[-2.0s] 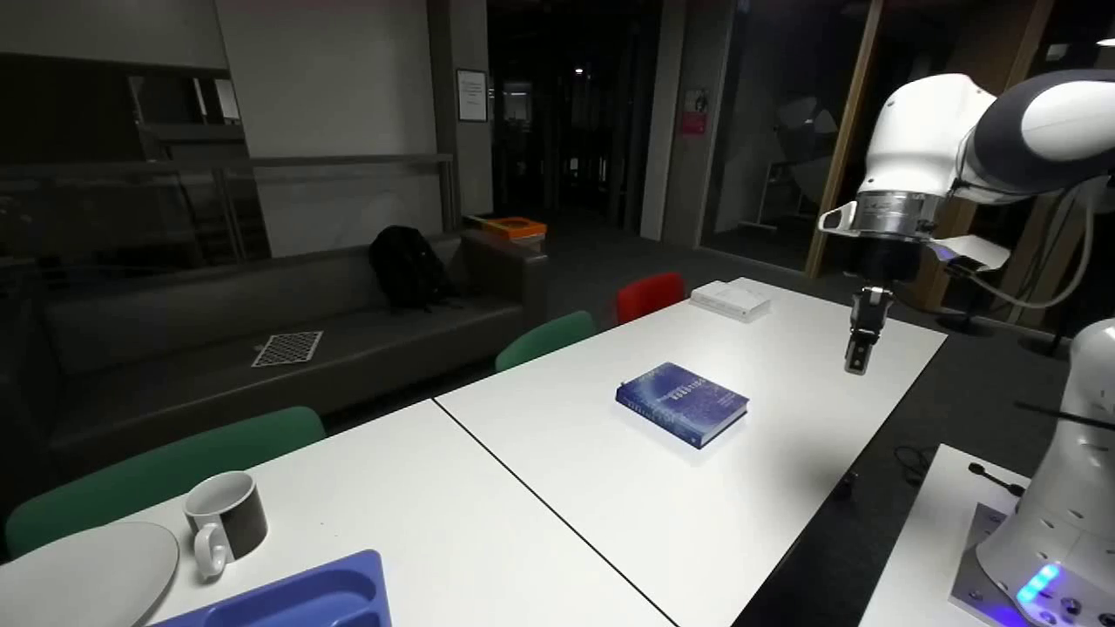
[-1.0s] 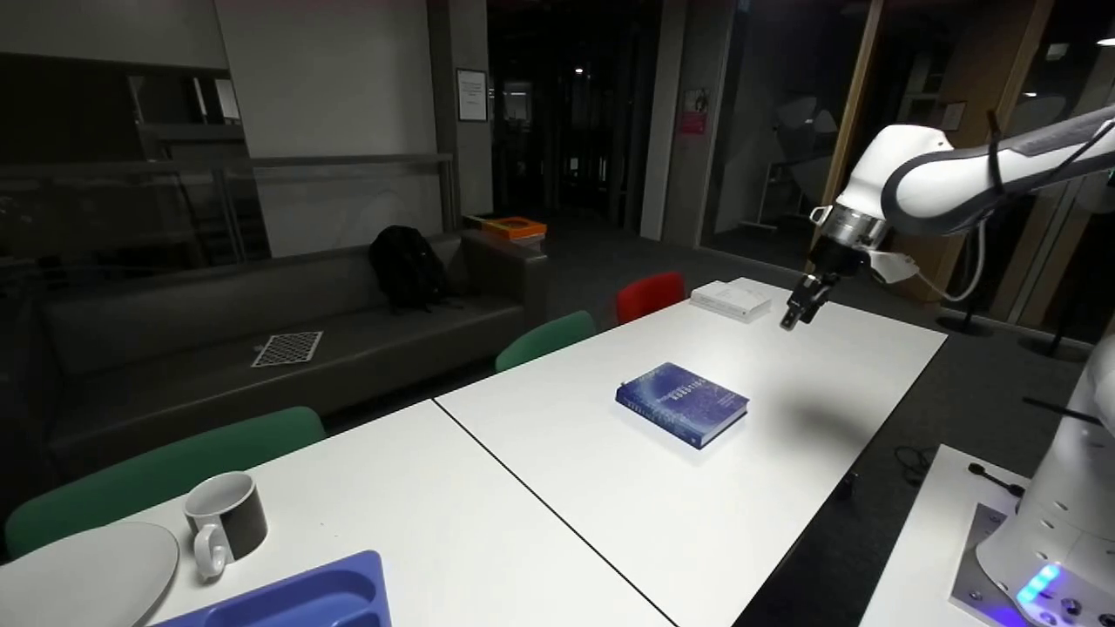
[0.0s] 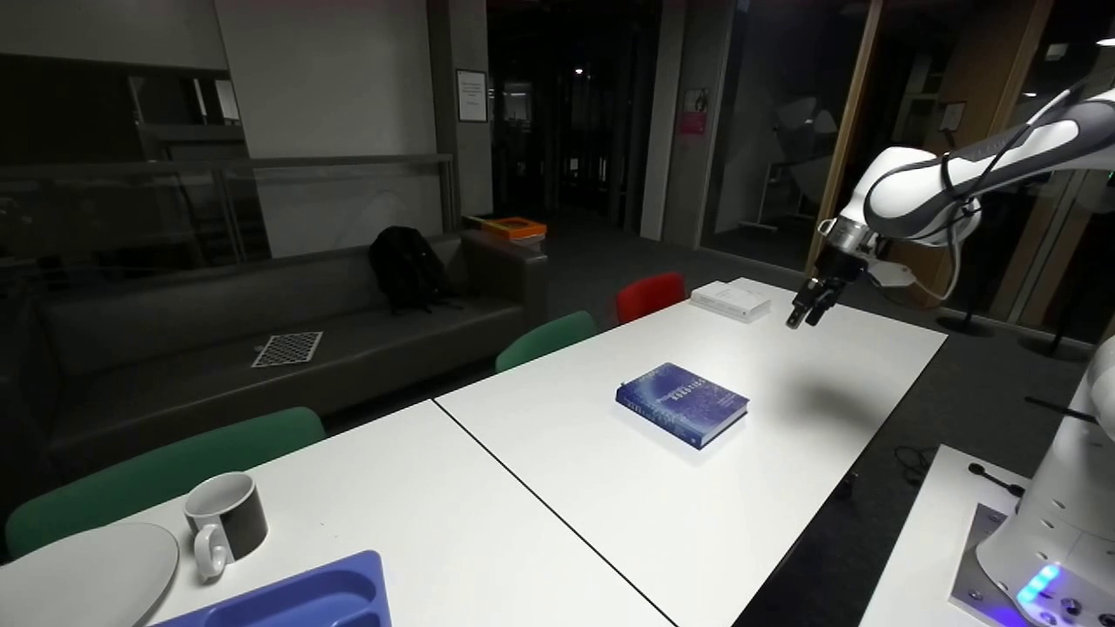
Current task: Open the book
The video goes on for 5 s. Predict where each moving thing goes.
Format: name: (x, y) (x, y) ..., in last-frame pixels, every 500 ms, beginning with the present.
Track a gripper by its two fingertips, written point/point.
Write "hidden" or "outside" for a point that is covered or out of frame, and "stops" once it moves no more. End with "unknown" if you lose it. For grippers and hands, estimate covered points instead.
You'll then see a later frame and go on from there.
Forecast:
gripper: (809, 323)/(790, 327) (801, 313)/(782, 316) (775, 315)/(757, 321) (761, 318)/(742, 325) (760, 319)/(742, 326) (764, 336)/(745, 342) (762, 342)/(743, 345) (746, 354)/(728, 357) (739, 361)/(723, 363) stops

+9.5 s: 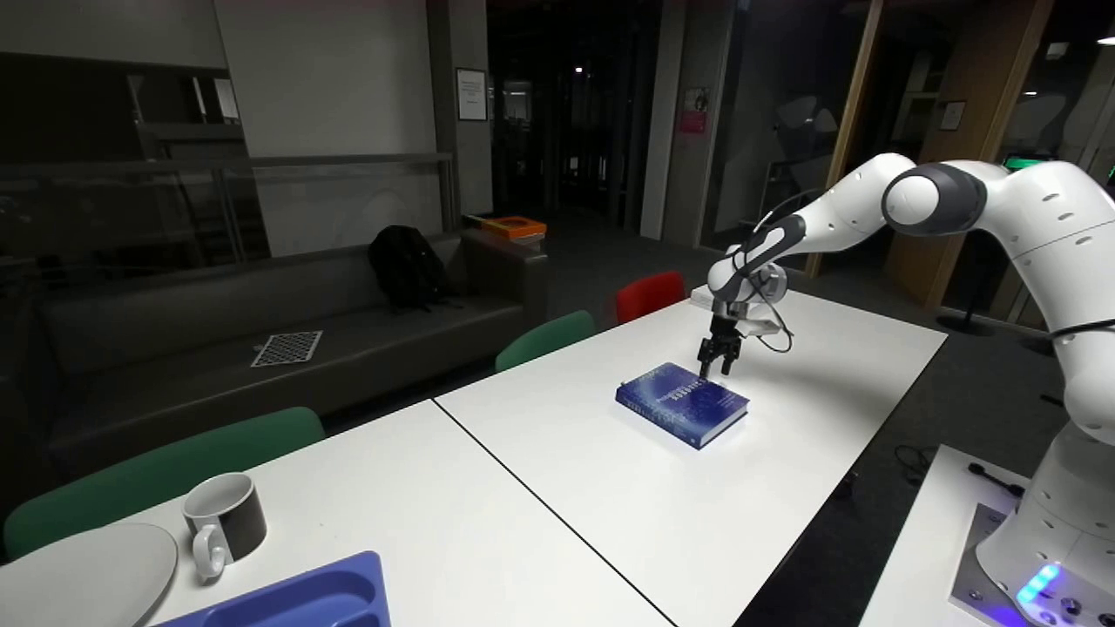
blue hardcover book: (681, 404) (681, 404) (681, 404) (681, 404) (680, 403) (678, 400) (675, 395) (671, 391) (666, 390) (662, 393) (655, 402)
gripper: (725, 375)/(705, 378) (726, 374)/(706, 378) (725, 375)/(706, 379) (726, 377)/(706, 380) (730, 380)/(712, 376) (729, 374)/(711, 364) (718, 362)/(701, 349) (705, 351)/(687, 339) (686, 347)/(666, 335) (676, 353)/(655, 342) (669, 359)/(646, 351)

